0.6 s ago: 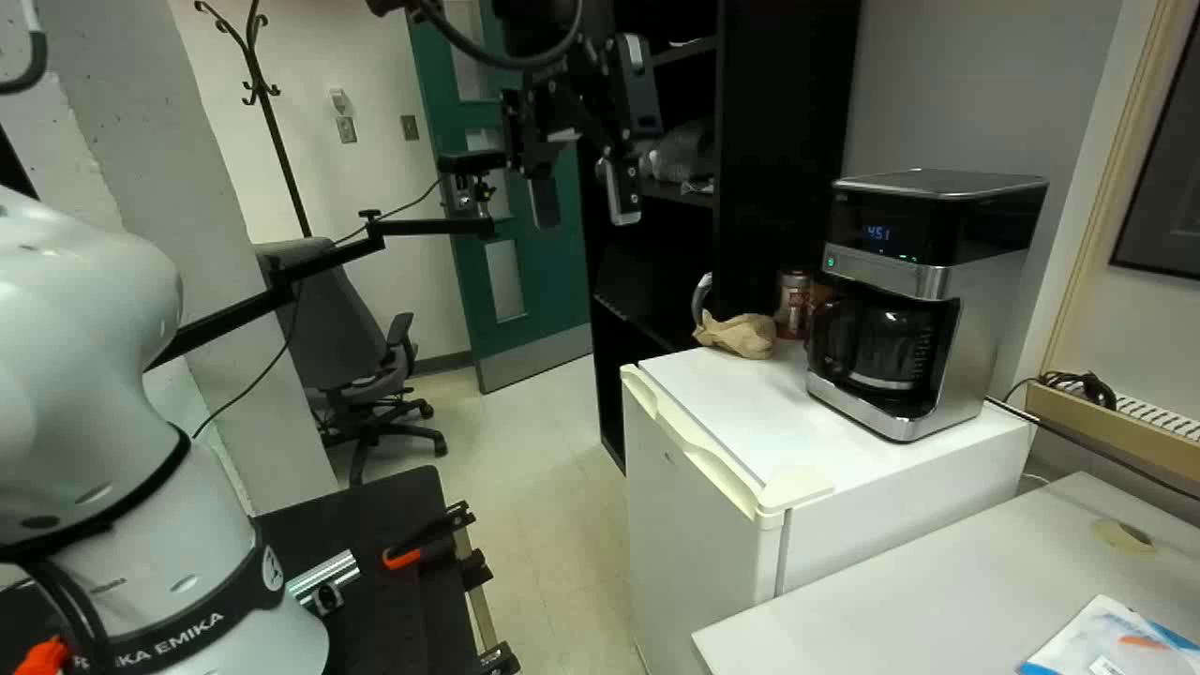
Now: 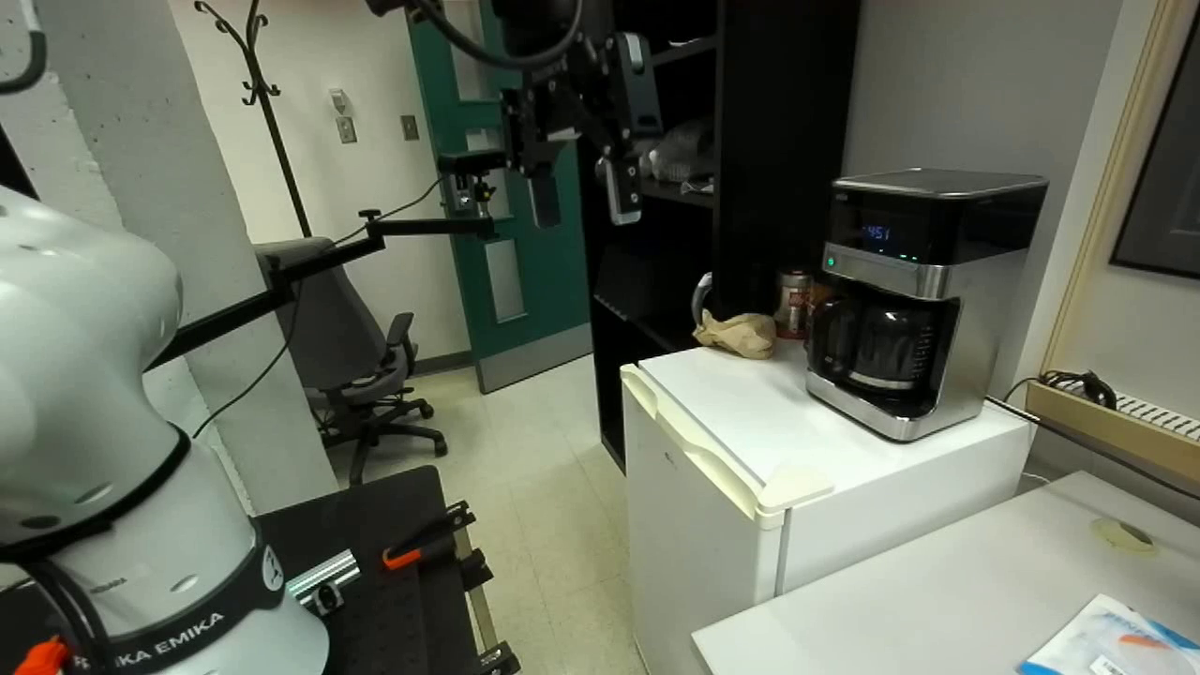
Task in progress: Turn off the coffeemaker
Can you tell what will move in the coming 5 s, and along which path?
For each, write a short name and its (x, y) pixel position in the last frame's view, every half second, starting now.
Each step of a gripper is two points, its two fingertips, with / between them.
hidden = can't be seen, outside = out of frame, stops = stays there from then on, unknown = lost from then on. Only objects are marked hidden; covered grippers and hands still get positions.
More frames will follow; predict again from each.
gripper: (629, 225)/(557, 230) (666, 231)/(590, 237) (787, 240)/(703, 259) (851, 254)/(776, 283) (835, 273)/(804, 290) (820, 271)/(819, 272) (819, 266)/(819, 267) (828, 257)/(828, 257) (829, 261)/(829, 262) stops

